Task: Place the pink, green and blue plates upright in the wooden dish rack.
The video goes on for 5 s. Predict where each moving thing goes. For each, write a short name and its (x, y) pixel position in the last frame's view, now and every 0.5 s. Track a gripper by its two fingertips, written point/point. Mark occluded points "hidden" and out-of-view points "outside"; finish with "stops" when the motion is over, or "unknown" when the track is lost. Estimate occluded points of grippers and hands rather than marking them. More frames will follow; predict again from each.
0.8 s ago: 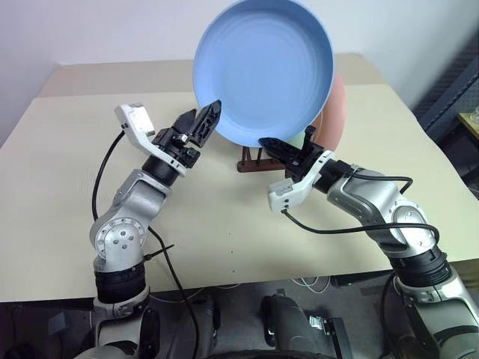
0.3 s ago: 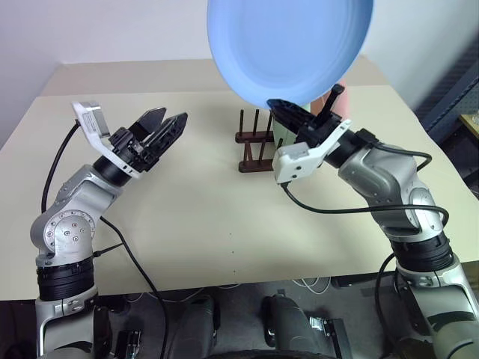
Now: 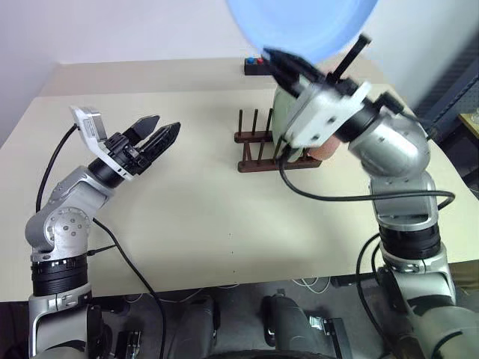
blue plate: (302, 4) (313, 6) (294, 16) (279, 42) (263, 67) (253, 90) (252, 108) (251, 114) stops
left gripper: (159, 116)/(180, 123) (171, 138)/(188, 161) (175, 144)/(189, 167) (177, 144)/(191, 168) (178, 143)/(193, 169) (179, 143)/(194, 170) (179, 142)/(194, 170) (180, 142)/(196, 170) (184, 141)/(198, 168) (188, 141)/(203, 167) (189, 137)/(204, 163)
right gripper: (263, 49)/(265, 57) (308, 0)/(313, 0) (323, 0)/(329, 0) (298, 26)/(303, 27) (273, 53)/(278, 54) (257, 77)/(261, 78) (253, 95)/(257, 96) (245, 96)/(254, 99) (246, 82)/(258, 84) (298, 65)/(306, 65) (350, 57)/(355, 55)

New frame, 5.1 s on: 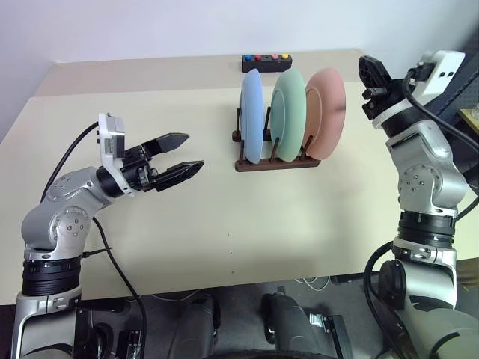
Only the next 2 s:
left gripper: (189, 135)/(204, 162) (189, 135)/(204, 162) (189, 135)/(204, 162) (181, 135)/(196, 160) (171, 132)/(188, 158)
right gripper: (360, 58)/(365, 56) (350, 82)/(356, 80) (344, 80)/(350, 80) (361, 83)/(380, 80) (388, 97)/(428, 94)

